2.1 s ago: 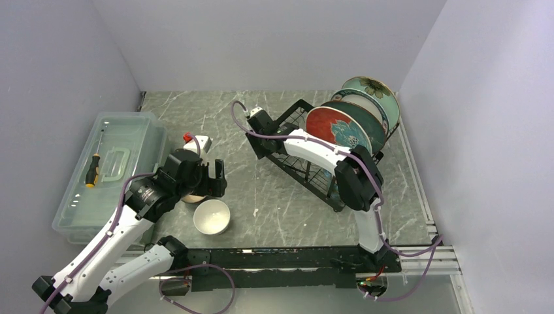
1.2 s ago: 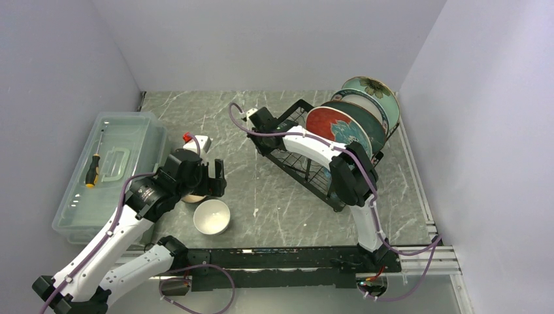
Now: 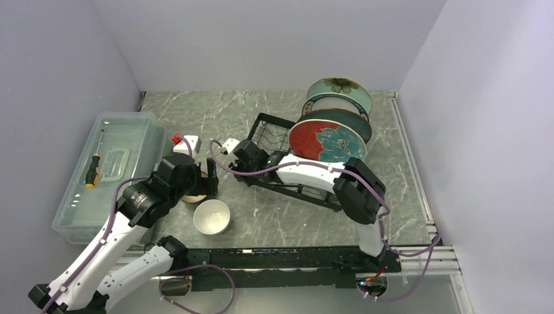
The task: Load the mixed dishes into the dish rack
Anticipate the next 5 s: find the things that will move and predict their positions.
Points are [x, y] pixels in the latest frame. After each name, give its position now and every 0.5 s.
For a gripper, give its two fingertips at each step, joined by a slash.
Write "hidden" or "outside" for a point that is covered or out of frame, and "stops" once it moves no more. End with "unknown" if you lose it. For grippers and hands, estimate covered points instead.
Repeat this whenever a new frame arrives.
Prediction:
black wire dish rack: [307, 159] [303, 161] [303, 167] [305, 173] [306, 173] [306, 173] [306, 173] [305, 172] [302, 160] [301, 150] [300, 145]
red and teal floral plate: [327, 144] [331, 154] [336, 162] [342, 166] [342, 166] [342, 166] [341, 165] [340, 163] [337, 147] [336, 132] [335, 125]
dark teal plate: [334, 131] [334, 140] [335, 145] [339, 147] [339, 147] [339, 147] [339, 147] [339, 145] [334, 129] [332, 116] [331, 110]
white plate with dark patterned rim: [335, 114] [331, 122] [330, 128] [331, 131] [332, 131] [332, 131] [332, 131] [331, 129] [327, 115] [324, 102] [323, 96]
light green flower plate: [339, 99] [331, 105] [326, 110] [326, 113] [326, 113] [326, 113] [326, 113] [326, 111] [322, 98] [319, 88] [318, 82]
blue mug: hidden [339, 183] [339, 187] [339, 192] [339, 192] [339, 192] [339, 192] [339, 190] [336, 176] [334, 165] [332, 160]
robot's right gripper: [242, 182]/[245, 178] [244, 204]/[248, 200] [253, 224]/[256, 220] [258, 230]/[266, 220] [261, 232]/[272, 221] [300, 234]/[313, 227] [327, 225]/[340, 224] [326, 209]/[339, 210] [323, 190]/[336, 190] [328, 172]/[342, 173] [324, 186]/[337, 186]

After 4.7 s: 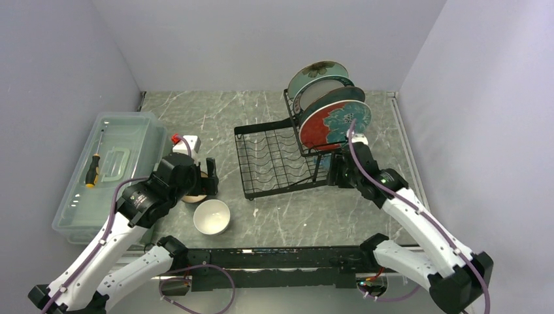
black wire dish rack: [300, 145] [300, 145] [300, 145] [300, 145] [300, 145] [302, 145] [313, 147] [324, 149] stops
red and teal floral plate: [335, 125] [335, 125] [335, 125] [335, 125] [335, 125] [338, 125] [354, 122] [370, 120] stops
dark teal plate: [331, 110] [331, 110] [331, 110] [331, 110] [331, 110] [333, 110] [347, 108] [361, 107] stops
white plate with dark patterned rim: [323, 96] [323, 96] [323, 96] [323, 96] [323, 96] [325, 96] [336, 96] [347, 95] stops
light green flower plate: [318, 82] [318, 82] [318, 82] [318, 82] [318, 82] [319, 82] [327, 83] [334, 83] stops
blue mug: [332, 160] [332, 160] [332, 160] [332, 160] [332, 160] [334, 159] [345, 157] [356, 155] stops
robot's left gripper: [189, 178]/[217, 179] [189, 178]/[217, 179] [188, 178]/[216, 178] [182, 177]/[211, 177] [182, 178]/[210, 177] [182, 178]/[210, 177] [186, 179]/[214, 179] [198, 183]/[225, 184] [202, 197]/[228, 194] [209, 216]/[231, 214] [214, 226]/[232, 226]
robot's right gripper: [329, 177]/[342, 177] [311, 193]/[324, 191] [266, 189]/[281, 184] [239, 169]/[253, 164] [234, 171]/[244, 168] [240, 170]/[240, 170] [250, 180]/[250, 180] [273, 186]/[274, 186] [274, 183]/[283, 180] [276, 178]/[287, 174] [280, 183]/[291, 179]

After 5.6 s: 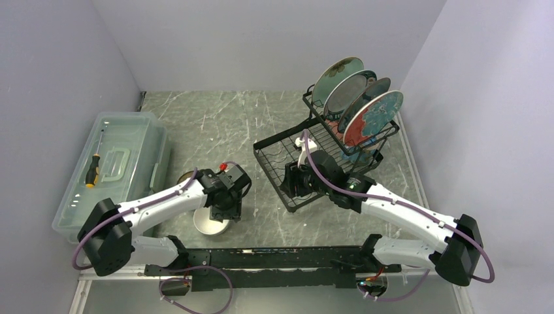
white bowl: [211, 217] [212, 217] [211, 217] [230, 198] [253, 181] [280, 171] [295, 169] [299, 174] [300, 178] stops
robot's left gripper: [223, 220]/[236, 220] [229, 219]/[233, 219] [231, 219]/[231, 219] [246, 200]/[246, 200] [276, 181]/[276, 181] [289, 161]/[289, 161] [296, 165]/[296, 165] [301, 170]/[301, 170] [298, 180]/[298, 180] stops
robot's right gripper: [281, 187]/[292, 182] [281, 188]/[291, 184] [279, 189]/[290, 185] [286, 187]/[297, 182] [305, 181]/[317, 177] [316, 184]/[327, 179] [317, 187]/[328, 181] [318, 190]/[328, 184] stops

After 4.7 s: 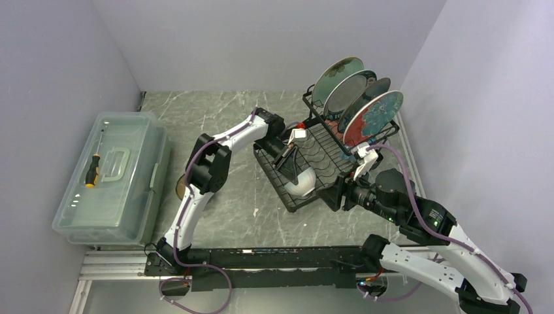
robot's left gripper: [298, 183]/[298, 183] [298, 184]/[298, 184] [298, 179]/[298, 179] [298, 176]/[298, 176] [293, 179]/[293, 179] [296, 182]/[296, 182] [295, 178]/[295, 178] [294, 176]/[294, 176] [293, 177]/[293, 177] [293, 177]/[293, 177] [289, 172]/[290, 171]
robot's right gripper: [316, 191]/[327, 185] [316, 192]/[327, 186] [314, 190]/[326, 184] [312, 187]/[329, 181] [310, 187]/[330, 179] [311, 193]/[331, 184] [309, 194]/[330, 185] [306, 193]/[327, 185] [305, 193]/[325, 184] [305, 192]/[326, 184] [303, 197]/[320, 188]

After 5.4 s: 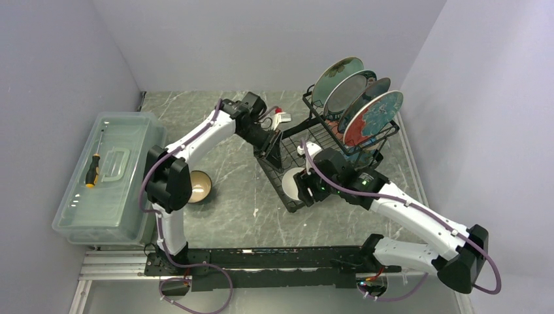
black wire dish rack: [326, 148] [326, 148] [326, 148] [326, 148] [326, 148] [326, 148] [327, 153] [327, 167] [327, 172] stops
white bowl: [297, 184] [297, 184] [298, 184] [298, 184] [299, 184] [299, 184] [302, 190] [314, 207] [319, 214] stops
red and teal floral plate: [373, 119] [373, 119] [373, 119] [373, 119] [373, 119] [373, 119] [374, 121] [377, 126] stops
dark teal plate: [364, 106] [364, 106] [364, 106] [364, 106] [364, 106] [364, 106] [364, 108] [364, 114] stops
white plate with dark patterned rim: [351, 95] [351, 95] [351, 95] [351, 95] [351, 95] [351, 95] [349, 98] [346, 107] stops
light green flower plate: [338, 82] [338, 82] [338, 82] [338, 82] [338, 82] [338, 82] [335, 86] [329, 96] [327, 100] stops
robot's left gripper: [282, 171]/[283, 171] [255, 172]/[258, 173] [246, 183]/[249, 184] [229, 184]/[233, 185] [225, 185]/[229, 187] [226, 186]/[231, 188] [227, 184]/[231, 186] [229, 182]/[233, 184] [233, 182]/[237, 183] [257, 186]/[262, 189] [298, 202]/[303, 206]
robot's right gripper: [300, 196]/[313, 186] [301, 190]/[313, 185] [294, 187]/[305, 183] [259, 164]/[271, 160] [260, 172]/[271, 168] [266, 176]/[267, 175] [269, 182]/[269, 182] [277, 206]/[277, 206] [276, 218]/[283, 211] [277, 205]/[291, 193] [322, 190]/[344, 185]

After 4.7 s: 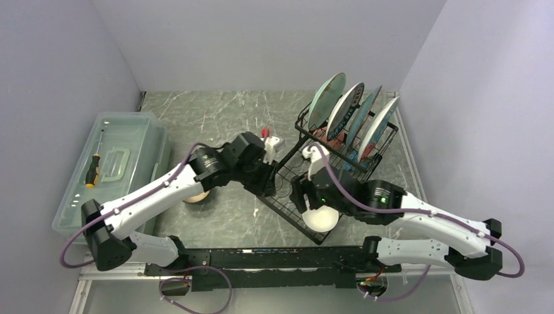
white bowl: [320, 215] [320, 215] [320, 215] [320, 215] [320, 215] [320, 215] [320, 215] [322, 215] [326, 216] [327, 211] [330, 206]
robot's left gripper: [270, 190]/[275, 193] [308, 207]/[314, 211] [325, 214]/[335, 221] [329, 217]/[339, 224] [332, 219]/[342, 225] [330, 226]/[335, 229] [331, 227]/[331, 227] [332, 227]/[332, 227] [337, 225]/[337, 225] [335, 212]/[335, 212] [332, 201]/[332, 201]
robot's right gripper: [291, 196]/[308, 186] [332, 188]/[356, 186] [355, 186]/[378, 190] [361, 186]/[383, 190] [363, 189]/[386, 192] [362, 190]/[384, 193] [357, 185]/[378, 189] [355, 182]/[375, 187] [354, 182]/[375, 187] [351, 182]/[373, 187] [350, 182]/[371, 187]

